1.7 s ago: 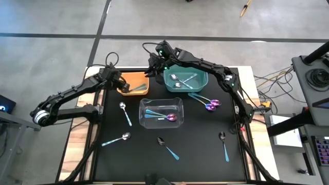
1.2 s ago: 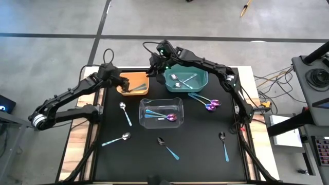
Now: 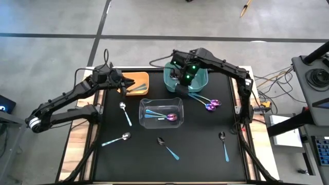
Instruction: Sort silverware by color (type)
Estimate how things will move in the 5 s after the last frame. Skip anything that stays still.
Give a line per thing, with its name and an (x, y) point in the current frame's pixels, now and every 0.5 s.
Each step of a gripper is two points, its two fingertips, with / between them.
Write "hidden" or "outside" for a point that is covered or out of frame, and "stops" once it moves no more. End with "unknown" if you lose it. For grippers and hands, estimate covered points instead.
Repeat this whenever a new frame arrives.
robot's right gripper: (178, 94)/(178, 92) (186, 103)/(187, 101) (198, 100)/(200, 98) (201, 105)/(202, 103) (203, 104)/(204, 102) (202, 103)/(204, 101) (202, 104)/(204, 102) (200, 103)/(202, 101) (201, 105)/(202, 103) stops

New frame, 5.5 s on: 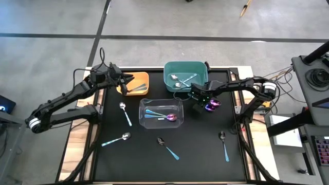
iridescent purple spoon: (203, 103) (203, 102) (203, 101) (203, 101) (195, 93) (188, 87) (180, 83) (172, 81) (162, 81) (159, 89) (158, 98)
robot's left gripper: (133, 76)/(134, 77) (133, 76)/(134, 77) (133, 76)/(134, 77) (133, 76)/(134, 77) (133, 75)/(134, 77) (133, 68)/(134, 70) (132, 63)/(133, 65) (133, 64)/(133, 66) (132, 64)/(133, 66) (125, 65)/(126, 67) (121, 65)/(123, 66)
robot's right gripper: (201, 106)/(202, 104) (202, 106)/(202, 106) (202, 106)/(202, 106) (202, 102)/(202, 102) (194, 96)/(194, 96) (186, 88)/(186, 88) (178, 84)/(178, 84) (174, 82)/(174, 82) (164, 82)/(164, 82) (161, 91)/(161, 91) (159, 99)/(159, 98)

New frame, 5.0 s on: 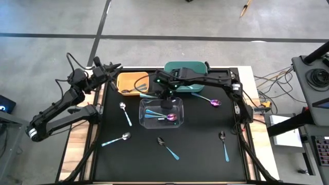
iridescent purple spoon: (158, 98) (156, 107) (160, 109) stops
robot's right gripper: (159, 99)/(159, 98) (157, 109)/(157, 109) (161, 111)/(161, 111) (163, 109)/(163, 109) (162, 108)/(162, 108) (162, 108)/(162, 108) (161, 109)/(161, 109) stops

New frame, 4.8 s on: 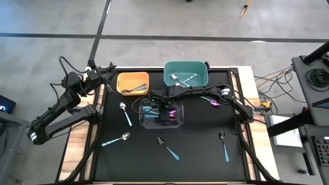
robot's left gripper: (117, 66)/(118, 68) (117, 66)/(118, 68) (117, 66)/(118, 68) (118, 68)/(119, 70) (124, 73)/(124, 74) (132, 83)/(133, 84) (132, 96)/(133, 97) (131, 115)/(132, 116) (119, 139)/(119, 140) (117, 143)/(118, 144) (118, 140)/(118, 141)
robot's right gripper: (160, 110)/(161, 110) (160, 112)/(160, 109) (158, 110)/(159, 106) (162, 106)/(161, 103) (168, 98)/(168, 96) (174, 98)/(174, 96) (174, 100)/(174, 98) stops

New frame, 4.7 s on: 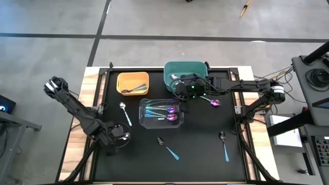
silver spoon: (118, 139) (118, 139) (118, 139) (118, 139) (118, 139) (118, 139) (119, 137) (121, 133) (123, 129) (126, 118) (129, 101)
robot's left gripper: (118, 141)/(118, 143) (117, 138)/(117, 141) (115, 135)/(116, 141) (116, 136)/(118, 142) (117, 138)/(118, 141) (117, 139)/(117, 139) (117, 138)/(117, 138) (119, 135)/(119, 135) (122, 126)/(122, 126) (127, 113)/(127, 113) (132, 100)/(132, 100)
robot's right gripper: (171, 98)/(172, 96) (171, 98)/(172, 96) (171, 98)/(172, 96) (171, 98)/(172, 96) (171, 98)/(172, 96) (172, 98)/(172, 96) (172, 98)/(172, 96) (172, 98)/(172, 96) (171, 101)/(171, 99) (168, 104)/(168, 102) (165, 103)/(165, 101)

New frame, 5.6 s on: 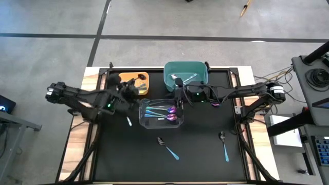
silver spoon: (133, 82) (141, 83) (149, 84) (155, 85) (156, 85) (156, 85) (159, 83) (168, 76) (179, 65) (185, 67) (185, 70)
robot's left gripper: (133, 78)/(133, 78) (153, 82)/(153, 82) (151, 82)/(151, 82) (156, 84)/(156, 84) (158, 83)/(158, 83) (158, 82)/(158, 83) (157, 79)/(159, 84) (149, 73)/(152, 80) (143, 71)/(146, 78) (142, 69)/(145, 75) (142, 69)/(144, 75)
robot's right gripper: (162, 100)/(162, 98) (165, 87)/(166, 85) (165, 88)/(169, 81) (162, 85)/(166, 79) (163, 83)/(166, 79) (165, 80)/(165, 80) (165, 80)/(166, 80) (171, 70)/(171, 70) (182, 58)/(182, 58) (190, 63)/(190, 63) (189, 65)/(189, 65)

